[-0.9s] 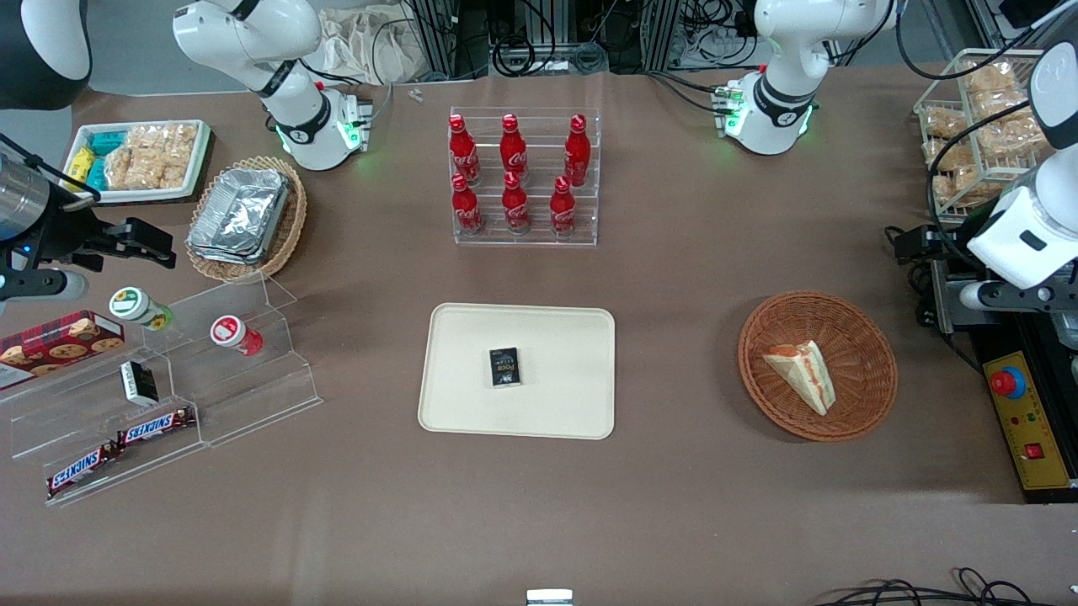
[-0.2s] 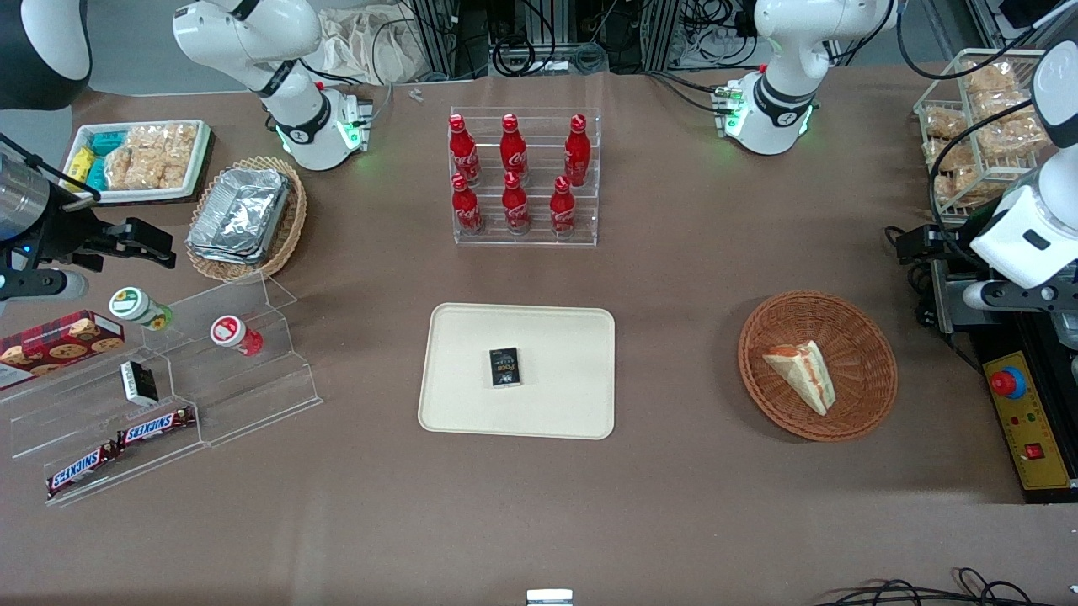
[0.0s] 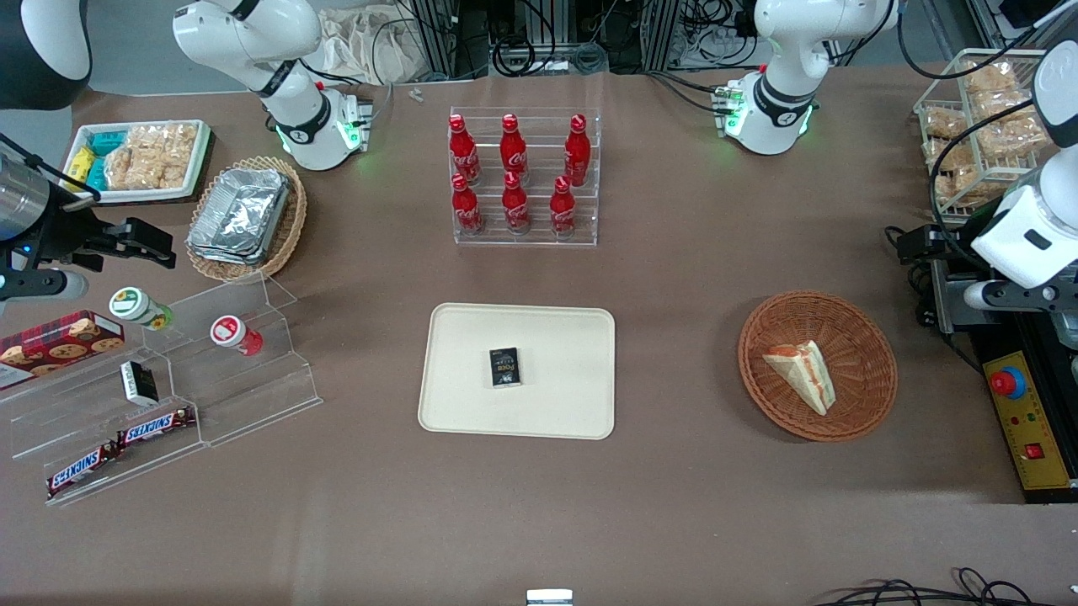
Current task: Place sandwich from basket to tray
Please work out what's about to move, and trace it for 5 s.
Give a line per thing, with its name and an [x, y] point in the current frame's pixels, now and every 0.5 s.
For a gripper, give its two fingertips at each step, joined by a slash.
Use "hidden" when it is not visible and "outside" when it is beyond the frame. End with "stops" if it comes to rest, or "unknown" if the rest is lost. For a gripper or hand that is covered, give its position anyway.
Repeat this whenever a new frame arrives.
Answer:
gripper: [902, 268]/[971, 268] [907, 255]/[977, 256] [914, 245]/[985, 246] [894, 269]/[961, 271] [858, 321]/[918, 324] [838, 323]/[896, 328] [840, 347]/[893, 337] [816, 370]/[858, 345] [800, 386]/[834, 358] [795, 378]/[816, 360] [816, 356]/[827, 347]

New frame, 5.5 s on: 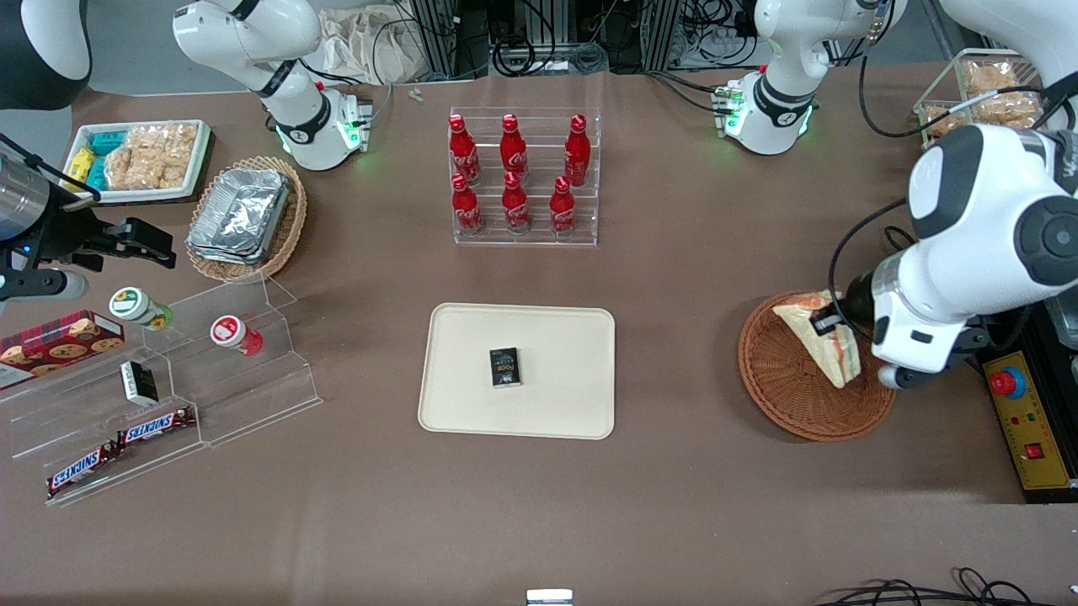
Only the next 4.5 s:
wrapped triangular sandwich: [822, 335] [735, 330] [638, 345] [590, 359] stops
gripper: [820, 324]/[828, 319] [736, 311]/[746, 309] [626, 325]/[635, 325] [587, 347]/[595, 348] [585, 351]/[596, 353] [579, 347]/[623, 351] [686, 332]/[742, 326] [824, 306]/[889, 296] [867, 298]/[936, 297] [886, 294]/[956, 292]

